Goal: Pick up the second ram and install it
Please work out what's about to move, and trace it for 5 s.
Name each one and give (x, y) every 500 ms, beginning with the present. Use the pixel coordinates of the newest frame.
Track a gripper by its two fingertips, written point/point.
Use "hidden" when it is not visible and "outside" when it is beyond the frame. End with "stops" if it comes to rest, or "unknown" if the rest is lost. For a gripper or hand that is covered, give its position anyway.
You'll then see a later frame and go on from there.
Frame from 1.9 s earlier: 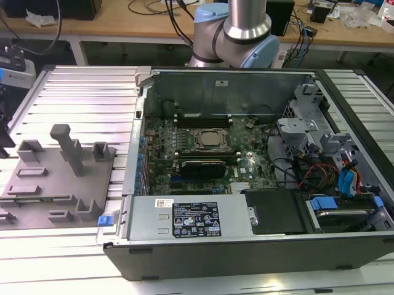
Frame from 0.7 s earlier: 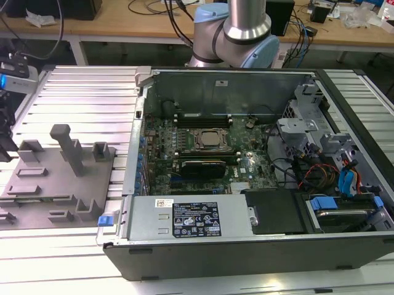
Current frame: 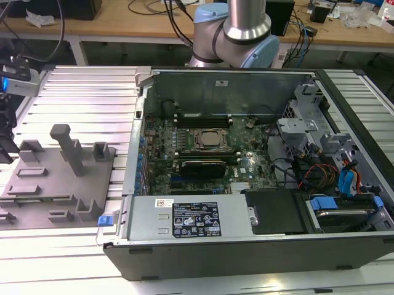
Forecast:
gripper: (7, 157)/(2, 166) (6, 167)/outside (16, 173)/(11, 183) (19, 176)/(13, 185) (21, 178)/(16, 188) (23, 180)/(17, 189) (24, 182)/(19, 191) (25, 186)/(21, 196) (29, 192)/(25, 201) (32, 196)/(29, 205) (33, 197)/(30, 206)

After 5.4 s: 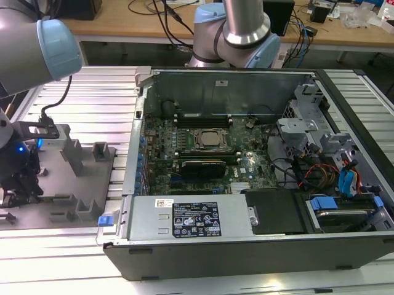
green RAM stick: (33, 199) (33, 199) (32, 198) (32, 197) (31, 196) (30, 194) (29, 192) (27, 189) (25, 186) (23, 183) (22, 181)
gripper: (33, 197)/(30, 206) (32, 201)/(32, 202) (32, 201)/(32, 202) (32, 201)/(32, 202) (31, 200)/(30, 201) (29, 197)/(28, 199) (26, 194)/(25, 196) (23, 192)/(23, 193) (21, 190)/(21, 191) (18, 186)/(17, 187) (15, 183)/(14, 184)

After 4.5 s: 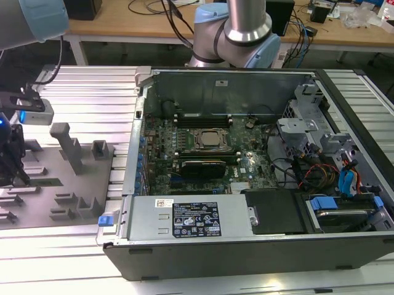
green RAM stick: (23, 183) (22, 181) (20, 179) (18, 176) (16, 173) (13, 170) (11, 168) (10, 165) (8, 163) (6, 161) (5, 160)
gripper: (18, 186)/(17, 187) (15, 183)/(14, 184) (13, 181)/(12, 183) (11, 179)/(10, 180) (8, 176)/(8, 178) (6, 174)/(5, 175) (3, 171)/(3, 173) (1, 169)/(0, 170) outside outside outside

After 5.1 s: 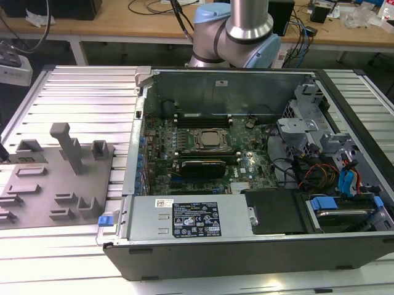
green RAM stick: (4, 159) (3, 156) (1, 153) (0, 146) (0, 137) (0, 127) (0, 117) (0, 110) (0, 108) (2, 108) (15, 108)
gripper: outside outside outside outside outside outside outside outside outside outside (6, 111)/(5, 112)

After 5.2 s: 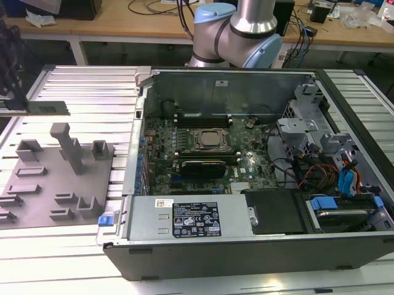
green RAM stick: (20, 108) (33, 108) (47, 108) (60, 108) (72, 108) (85, 107) (99, 106) (112, 105) (130, 104) (158, 101) (178, 100)
gripper: (12, 111)/(11, 112) (26, 111)/(25, 112) (41, 111)/(41, 112) (56, 110)/(56, 112) (68, 110)/(68, 111) (85, 109)/(85, 110) (96, 108)/(95, 110) (110, 107)/(110, 109) (129, 106)/(129, 107) (157, 103)/(157, 104) (174, 102)/(174, 103)

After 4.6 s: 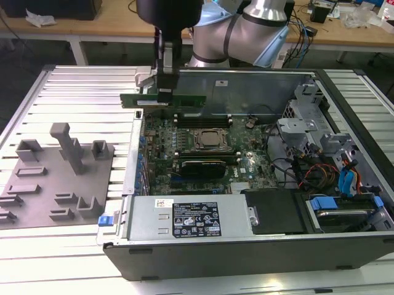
green RAM stick: (163, 101) (182, 100) (196, 100) (206, 98) (212, 100) (215, 103) (219, 106) (221, 109) (224, 112) (227, 115) (229, 118)
gripper: (161, 103)/(161, 104) (177, 102)/(177, 103) (192, 102)/(192, 103) (202, 100)/(202, 101) (208, 101)/(208, 102) (211, 104)/(211, 105) (214, 108)/(214, 109) (217, 111)/(217, 112) (219, 113)/(219, 114) (221, 116)/(222, 117) (223, 119)/(223, 120)

